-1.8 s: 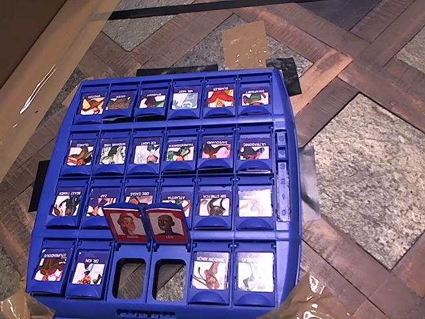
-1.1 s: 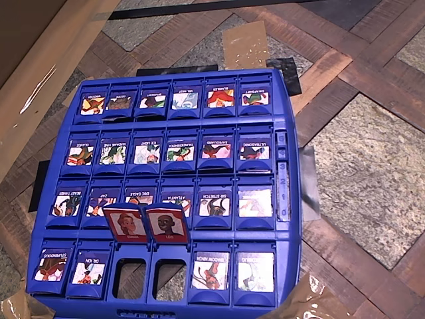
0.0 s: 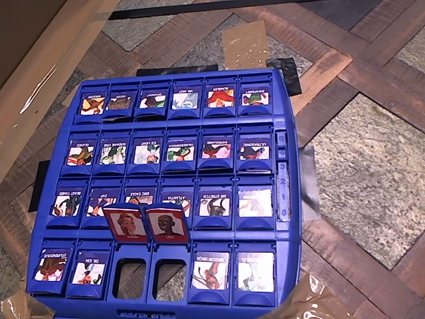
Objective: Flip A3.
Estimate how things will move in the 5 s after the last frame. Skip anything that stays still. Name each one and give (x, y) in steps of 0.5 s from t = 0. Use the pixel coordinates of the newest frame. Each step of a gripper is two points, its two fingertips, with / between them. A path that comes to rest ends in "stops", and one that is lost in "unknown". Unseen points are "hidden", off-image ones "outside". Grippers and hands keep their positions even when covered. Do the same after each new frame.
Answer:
blue flip tile with Léo card: (167, 224) (167, 224) (167, 224) (167, 224) (167, 224) (167, 224) (167, 224) (167, 224) (167, 224) (169, 254) (169, 274)
red robot gripper: outside outside outside outside outside (177, 102)/(166, 100) (186, 131)/(175, 129) (192, 153)/(181, 151) (183, 162)/(172, 161) (175, 190)/(164, 188) (177, 177)/(165, 175)

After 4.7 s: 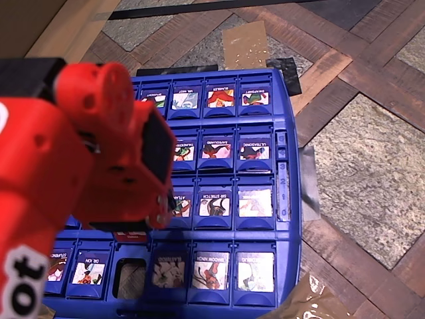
red robot gripper: (173, 207)/(162, 204) (179, 157)/(168, 156) (168, 79)/(157, 78) outside outside outside outside outside outside outside outside

